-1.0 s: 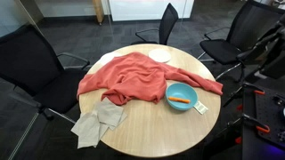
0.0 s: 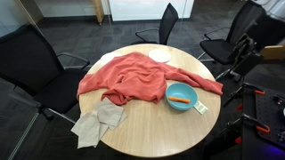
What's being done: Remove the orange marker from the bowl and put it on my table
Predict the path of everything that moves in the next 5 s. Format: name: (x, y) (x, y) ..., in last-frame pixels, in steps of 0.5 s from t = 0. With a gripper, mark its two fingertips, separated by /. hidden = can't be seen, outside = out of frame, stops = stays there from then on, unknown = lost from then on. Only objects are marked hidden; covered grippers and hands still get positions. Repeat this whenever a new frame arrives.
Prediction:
gripper: (229, 60)/(227, 77) (210, 65)/(207, 79) (208, 66)/(205, 80) (202, 71)/(201, 85) (191, 78)/(191, 91) (185, 83)/(185, 95) (183, 86)/(182, 99) (181, 88)/(179, 101) (181, 90)/(179, 103) (180, 96)/(179, 101) (179, 97)/(179, 100)

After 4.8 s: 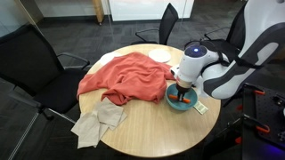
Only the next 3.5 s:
orange marker: (179, 99) (178, 96) (175, 94) (170, 94) (159, 102) (150, 110) (148, 115) (146, 118)
gripper: (179, 97)/(179, 100) (178, 95)/(177, 97) (177, 89)/(176, 92) (171, 92)/(171, 96) (160, 100)/(159, 104) (151, 109)/(150, 112) (148, 113)/(148, 116) (147, 111)/(145, 119)

